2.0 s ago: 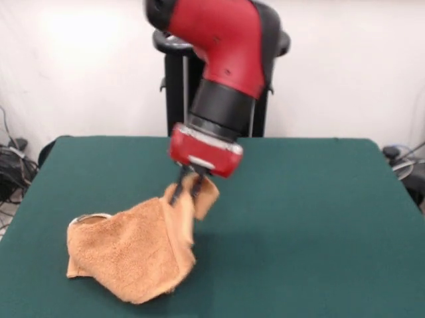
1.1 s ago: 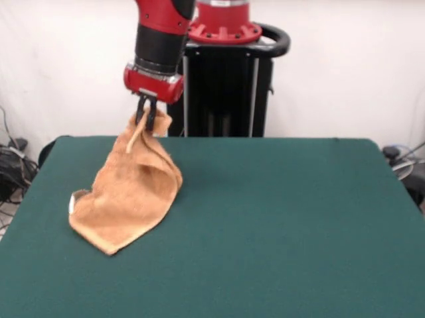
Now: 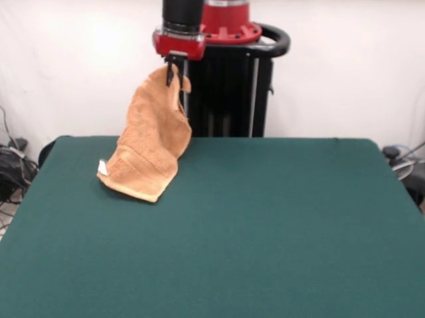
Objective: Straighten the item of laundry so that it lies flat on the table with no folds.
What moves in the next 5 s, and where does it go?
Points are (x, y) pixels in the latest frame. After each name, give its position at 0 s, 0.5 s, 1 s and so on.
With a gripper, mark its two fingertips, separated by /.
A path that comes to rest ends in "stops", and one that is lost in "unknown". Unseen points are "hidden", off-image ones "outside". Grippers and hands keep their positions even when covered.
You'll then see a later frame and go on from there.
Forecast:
orange towel: (151, 140) (153, 146) (156, 147) (155, 149) (152, 143) (148, 129) (147, 127) (153, 127) (161, 127) (172, 130) (178, 135)
gripper: (177, 86)/(177, 86) (185, 90)/(185, 90) (194, 92)/(194, 92) (193, 97)/(193, 97) (181, 89)/(181, 89) (168, 72)/(168, 72) (168, 70)/(168, 70) (184, 74)/(184, 74) (195, 74)/(195, 74) (221, 92)/(221, 92) (228, 108)/(228, 108)

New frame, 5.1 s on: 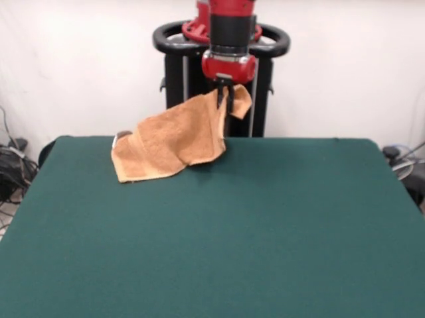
orange towel: (179, 135) (183, 145) (189, 153) (199, 165) (209, 173) (218, 177) (226, 180) (225, 184) (232, 191) stops
gripper: (228, 108)/(228, 108) (234, 122)/(234, 122) (244, 137)/(244, 137) (261, 153)/(261, 153) (271, 158)/(271, 158) (279, 160)/(279, 160) (293, 158)/(293, 158) (287, 157)/(276, 158) (290, 156)/(268, 157) (277, 157)/(255, 160) (244, 158)/(224, 162)

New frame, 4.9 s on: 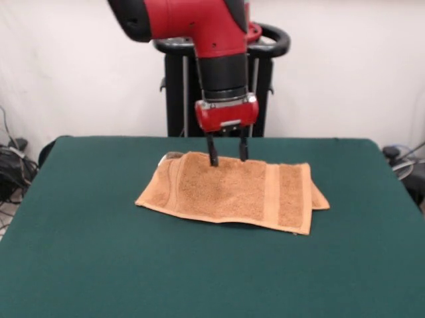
gripper: (246, 158)/(226, 162) (246, 169)/(232, 178) (261, 158)/(255, 172) (271, 170)/(267, 185) (280, 180)/(276, 195) (285, 179)/(280, 194) (277, 195)/(270, 211) (265, 205)/(257, 223) stops

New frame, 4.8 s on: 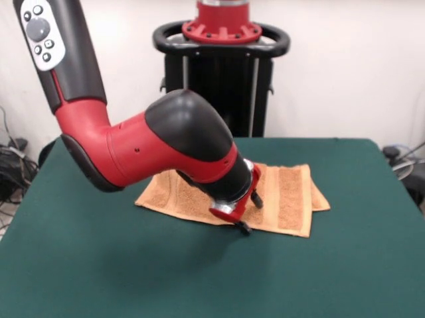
orange towel: (232, 193) (232, 193) (232, 193) (232, 193) (237, 189) (240, 184) (241, 178) (241, 176) (241, 176) (238, 176) (234, 177)
gripper: (264, 204)/(257, 223) (263, 203)/(257, 223) (263, 202)/(257, 222) (266, 202)/(259, 222) (276, 197)/(270, 217) (287, 179)/(283, 199) (289, 176)/(287, 192) (290, 186)/(290, 186) (292, 186)/(292, 186) (284, 180)/(284, 180) (269, 183)/(269, 183)

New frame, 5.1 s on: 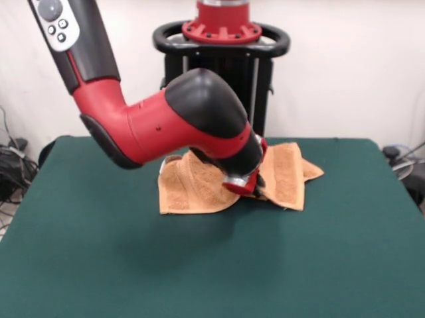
orange towel: (232, 177) (231, 182) (233, 191) (237, 202) (241, 226) (244, 249) (246, 256) stops
gripper: (267, 186)/(267, 186) (260, 197)/(260, 197) (261, 213)/(261, 213) (270, 230)/(270, 230) (274, 273)/(274, 273) (272, 306)/(272, 306) (277, 312)/(277, 312) (277, 306)/outside (284, 303)/outside (288, 256)/(285, 275) (288, 187)/(288, 204)

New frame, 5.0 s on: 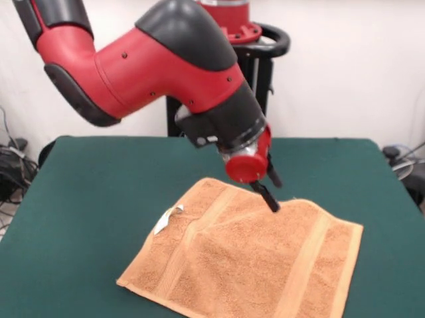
gripper: (282, 178)/(281, 194) (233, 143)/(228, 157) (200, 119)/(193, 128) (197, 140)/(193, 144) (201, 153)/(195, 156) (205, 154)/(197, 159) (212, 155)/(205, 160) (225, 158)/(219, 160) (249, 160)/(247, 162) (249, 159)/(246, 166) (245, 162)/(242, 170)

